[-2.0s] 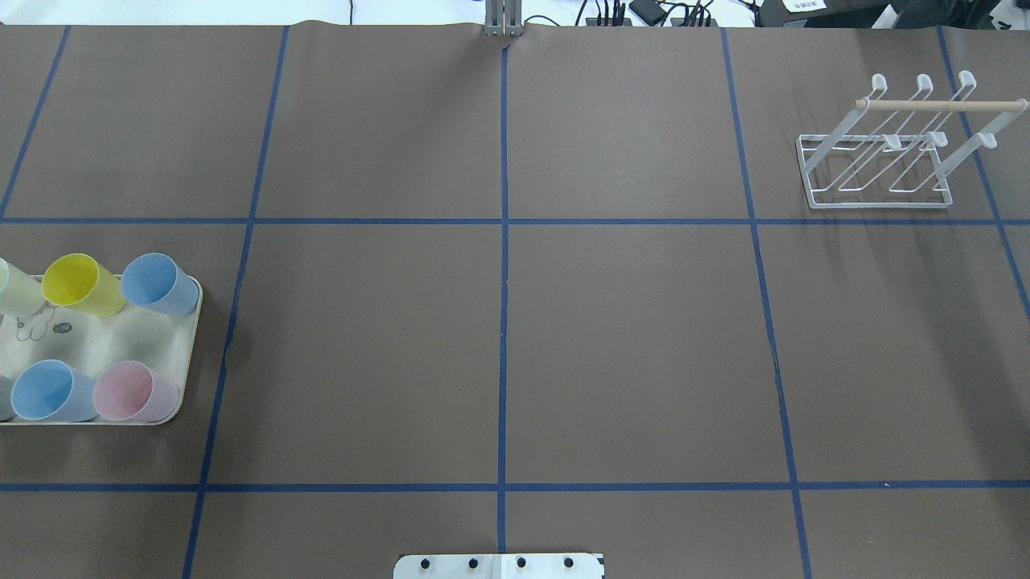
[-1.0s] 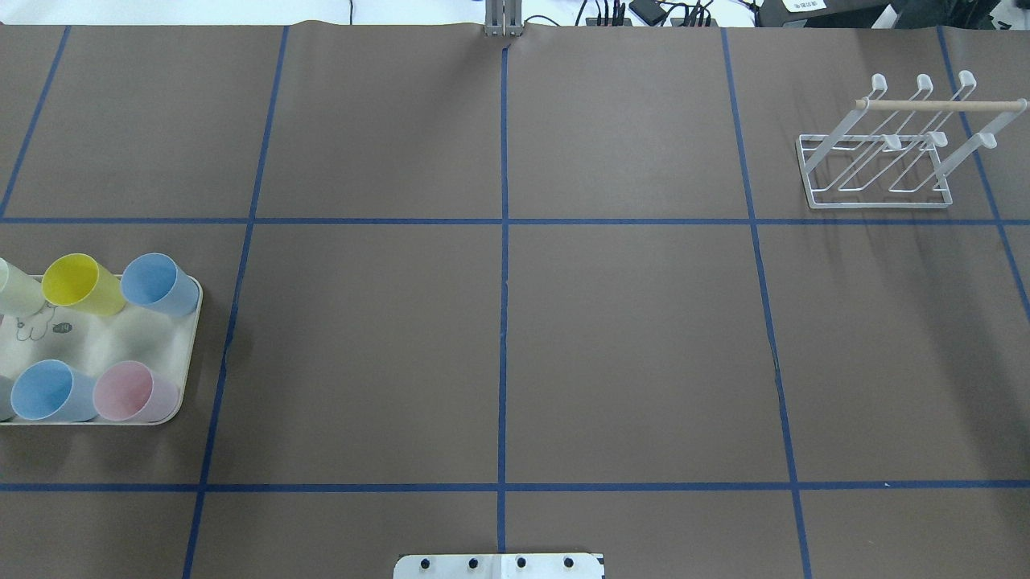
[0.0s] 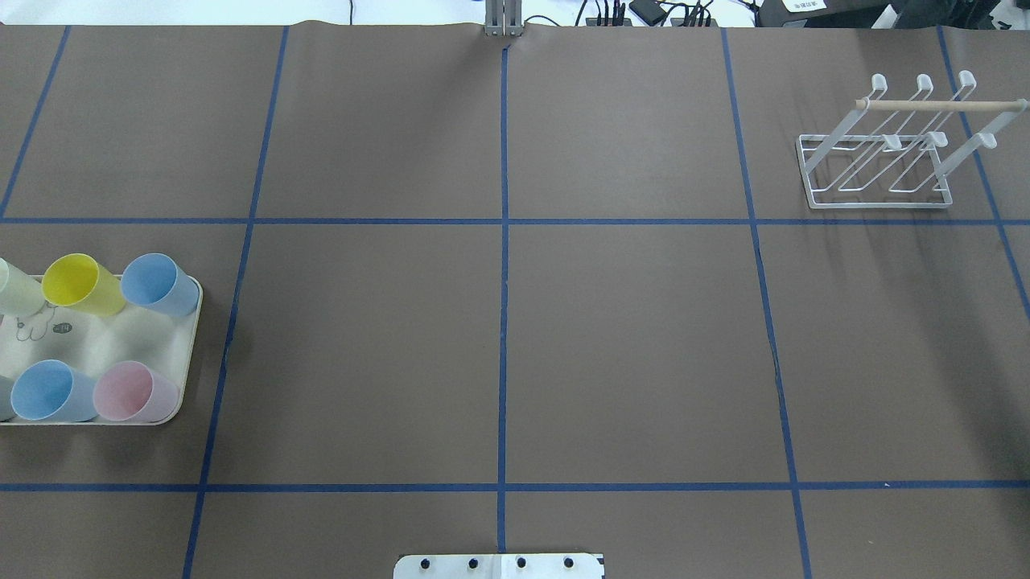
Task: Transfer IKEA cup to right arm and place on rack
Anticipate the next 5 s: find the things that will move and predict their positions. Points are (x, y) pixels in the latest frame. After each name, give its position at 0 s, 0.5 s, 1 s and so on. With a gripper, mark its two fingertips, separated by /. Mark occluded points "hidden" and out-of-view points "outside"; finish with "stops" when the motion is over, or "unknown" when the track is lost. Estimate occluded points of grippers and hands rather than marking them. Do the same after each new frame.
white cup: (11, 288) (11, 288) (11, 288) (11, 288) (11, 288) (11, 288) (12, 288) (14, 288) (14, 281) (5, 248) (4, 201)
robot's right gripper: outside outside (985, 237)/outside (964, 246)/(1013, 231) (963, 246)/(1012, 231) (963, 248)/(1011, 233) (963, 249)/(1011, 233) (962, 249)/(1011, 233) (961, 246)/(1009, 230) (952, 226)/(1002, 208) (919, 190)/(963, 162)

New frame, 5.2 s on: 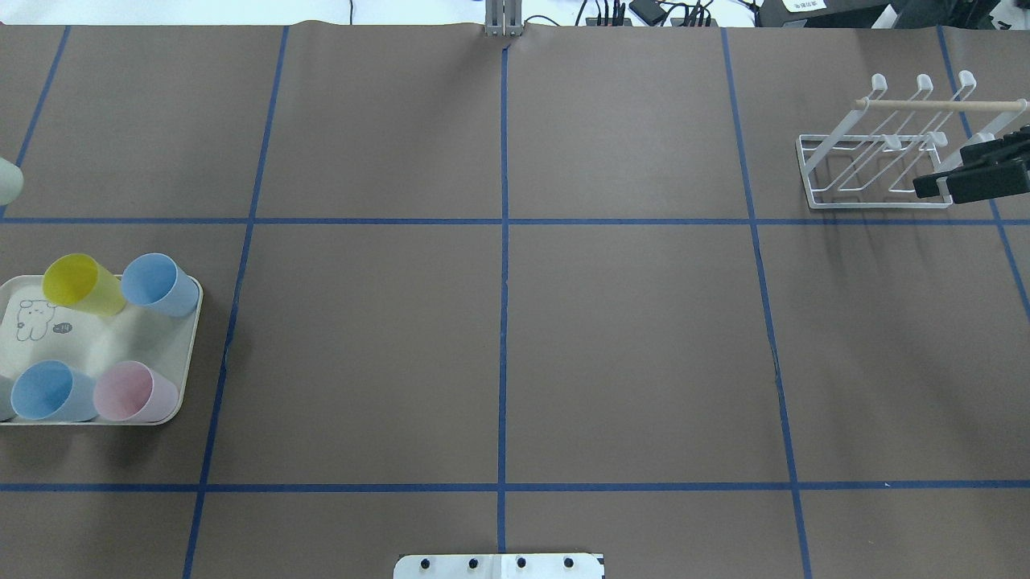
white cup: (3, 180) (46, 149) (226, 138) (380, 125) (451, 153) (493, 193) (496, 205) (498, 220) stops
robot's left gripper: outside (27, 149)/(28, 148) (190, 151)/(191, 150) (346, 148)/(346, 147) (409, 176)/(409, 174) (449, 216)/(449, 214) (447, 224)/(448, 222) (453, 238)/(454, 236) stops
robot's right gripper: (908, 181)/(949, 148) (836, 171)/(873, 135) (695, 163)/(741, 120) (568, 214)/(616, 161) (500, 261)/(547, 201) (491, 275)/(536, 211) (489, 276)/(534, 211) (486, 277)/(530, 211) stops

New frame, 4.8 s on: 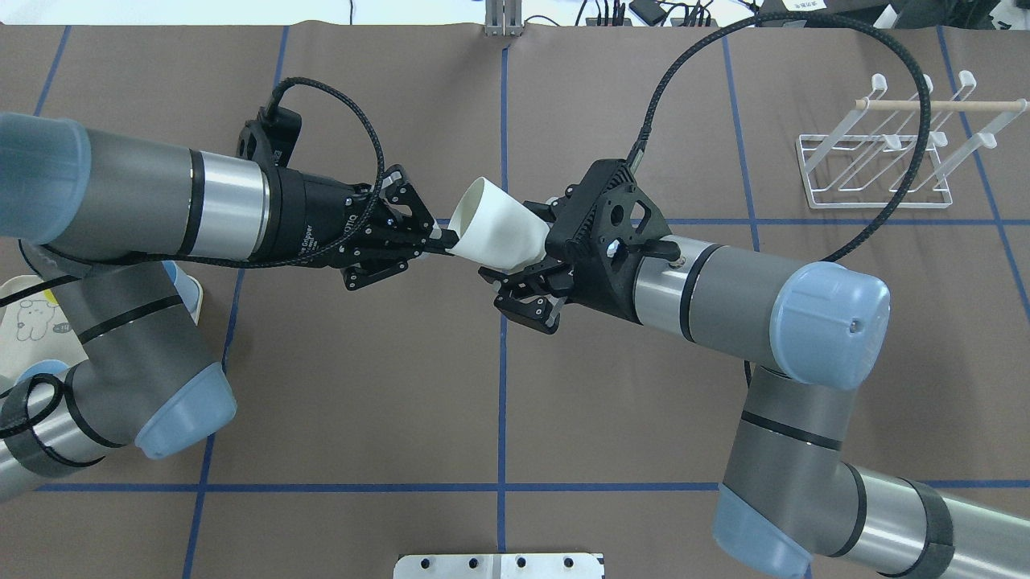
white cup: (499, 227) (498, 225) (498, 224) (497, 222) (496, 220) (511, 212) (590, 159) (704, 99) hidden hidden hidden
robot's left gripper: (454, 244)/(455, 242) (450, 245)/(451, 244) (450, 246)/(451, 244) (444, 255)/(456, 239) (394, 265)/(435, 215) (272, 239)/(314, 197) (195, 241)/(237, 226) (121, 246)/(163, 251) stops
robot's right gripper: (486, 274)/(525, 213) (485, 273)/(524, 213) (486, 268)/(522, 215) (491, 266)/(525, 215) (494, 265)/(525, 217) (506, 262)/(537, 214) (602, 199)/(630, 156) (755, 125)/(776, 72) (940, 77)/(936, 20) outside/(1024, 35) (1025, 103)/(999, 58)

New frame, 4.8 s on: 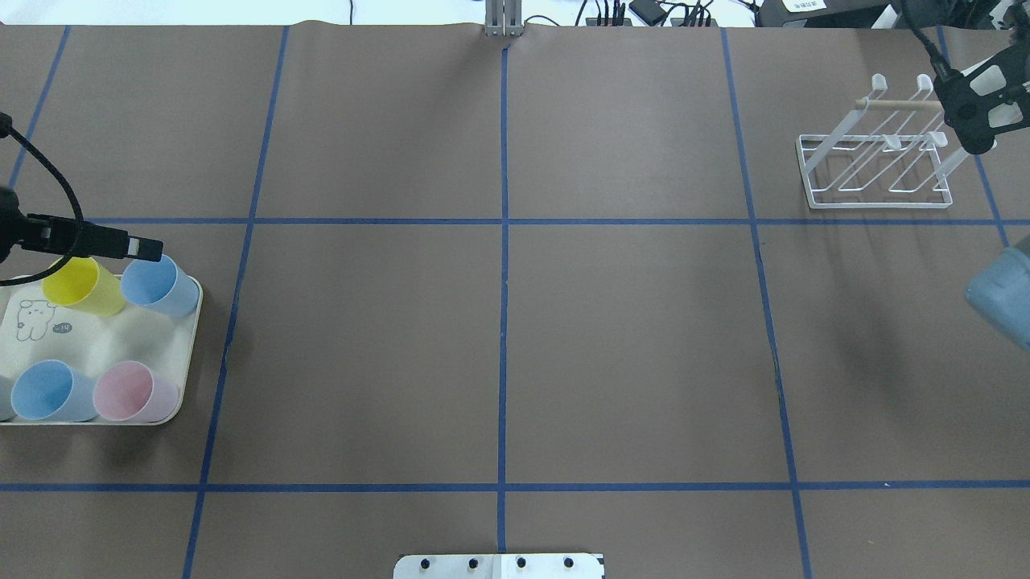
robot's left gripper: (119, 247)/(161, 253) (120, 247)/(161, 254) (120, 247)/(162, 254) (121, 248)/(162, 254) (121, 248)/(162, 254) (121, 247)/(162, 254) (119, 248)/(161, 254) (115, 247)/(157, 255) (48, 214)/(95, 233) outside/(50, 231) outside/(49, 224)
robot's right gripper: outside/(1011, 49) outside/(1003, 67) (1026, 120)/(998, 79) (1014, 126)/(986, 87) (1005, 133)/(976, 95) (996, 137)/(965, 101) (995, 144)/(958, 100) (987, 141)/(947, 88) (935, 154)/(923, 87) (857, 190)/(887, 120) (774, 212)/(824, 156)

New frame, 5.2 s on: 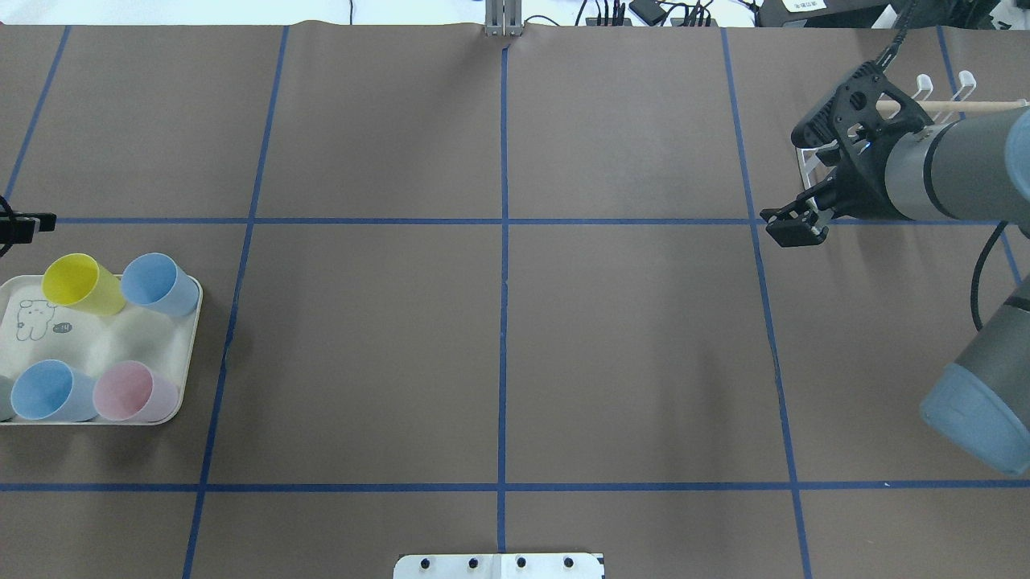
yellow cup: (84, 285) (84, 285) (87, 285) (88, 284) (86, 280) (48, 223) (95, 185) (246, 189) (410, 255) (465, 288) (487, 305)
robot's left gripper: outside/(51, 222) outside/(46, 244) (36, 255)/(85, 279) (62, 271)/(85, 283) (64, 269)/(66, 269) (19, 212)/(21, 213) (62, 179)/(64, 179) (223, 193)/(224, 192) (392, 259)/(394, 258) (441, 297)/(443, 296) (463, 305)/(464, 304)
robot's right gripper: (759, 226)/(808, 171) (741, 249)/(787, 195) (740, 253)/(785, 198) (740, 253)/(785, 199) (739, 254)/(784, 199) (720, 264)/(763, 209) (675, 281)/(712, 224) (624, 314)/(655, 252) (549, 346)/(578, 280) (519, 372)/(545, 300) (510, 376)/(537, 303)

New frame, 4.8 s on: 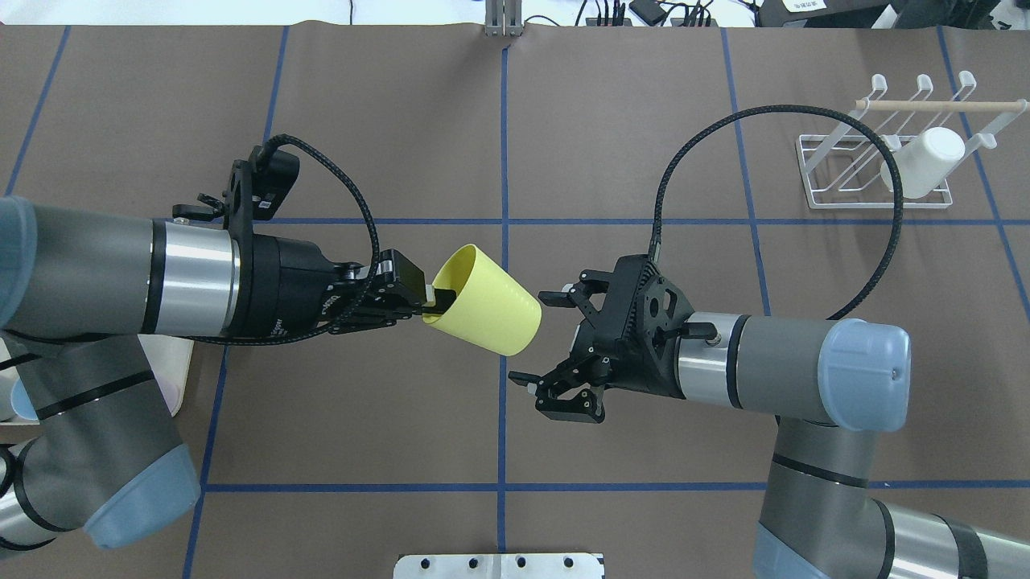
yellow cup: (483, 302) (493, 308) (500, 314) (497, 318) (497, 318) (499, 318) (503, 315) (542, 269) (666, 198) (795, 126) (900, 67)
robot's left gripper: (454, 303)/(456, 302) (467, 305)/(468, 304) (471, 315)/(472, 315) (468, 319)/(469, 318) (468, 319)/(469, 318) (470, 319)/(472, 317) (443, 320)/(478, 302) (336, 280)/(382, 265) (219, 247)/(265, 250) (186, 246)/(232, 255) (186, 244)/(232, 253)
robot's right gripper: (514, 375)/(540, 303) (505, 380)/(532, 306) (498, 390)/(523, 312) (497, 388)/(523, 310) (496, 375)/(521, 305) (496, 365)/(516, 311) (498, 363)/(518, 310) (534, 320)/(557, 272) (650, 242)/(676, 200) (799, 169)/(818, 120) (928, 92)/(931, 40)

